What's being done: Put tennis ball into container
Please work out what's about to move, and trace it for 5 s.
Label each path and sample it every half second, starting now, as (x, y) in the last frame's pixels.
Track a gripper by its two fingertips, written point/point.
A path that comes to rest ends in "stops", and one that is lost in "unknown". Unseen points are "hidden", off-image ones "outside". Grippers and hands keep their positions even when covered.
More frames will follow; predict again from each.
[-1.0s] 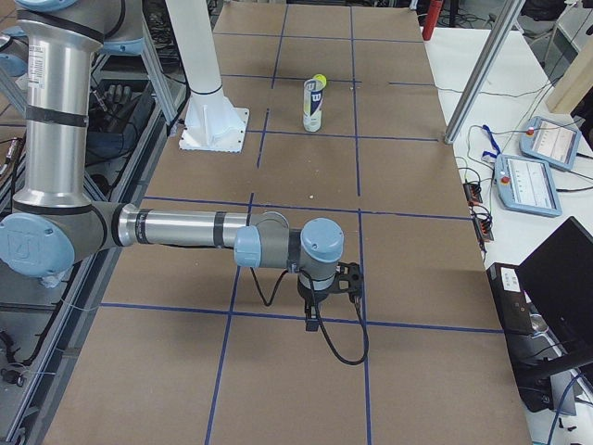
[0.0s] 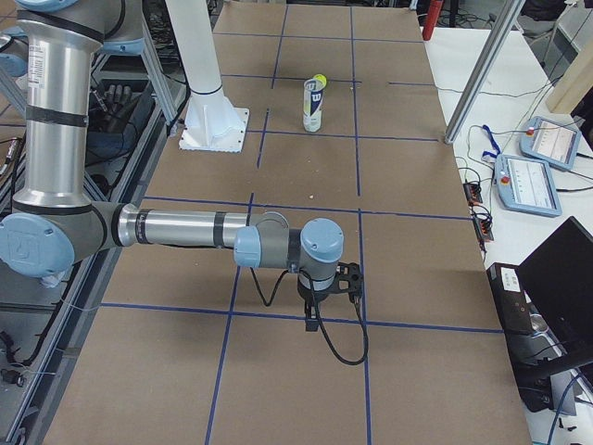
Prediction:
yellow tennis ball: (319, 82) (319, 82) (319, 82) (319, 82) (319, 82) (319, 82) (319, 82) (319, 82) (320, 78) (325, 63) (329, 51)
right gripper: outside outside outside (342, 42)/(342, 39) (335, 58)/(335, 54) (329, 75)/(328, 68) (323, 84)/(323, 77) (320, 85)/(319, 79) (318, 83)/(318, 76) (324, 70)/(324, 62) (329, 58)/(329, 50)

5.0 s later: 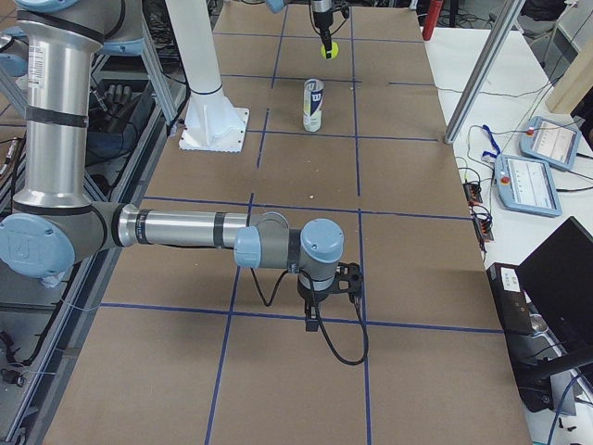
yellow tennis ball: (329, 50) (326, 59) (321, 67) (315, 75) (314, 86) stops
right gripper: (329, 57)/(329, 49) (326, 67)/(326, 58) (321, 75)/(320, 65) (316, 82)/(315, 73) (316, 81)/(314, 70) (322, 67)/(321, 61) (346, 32)/(346, 29) outside outside outside outside

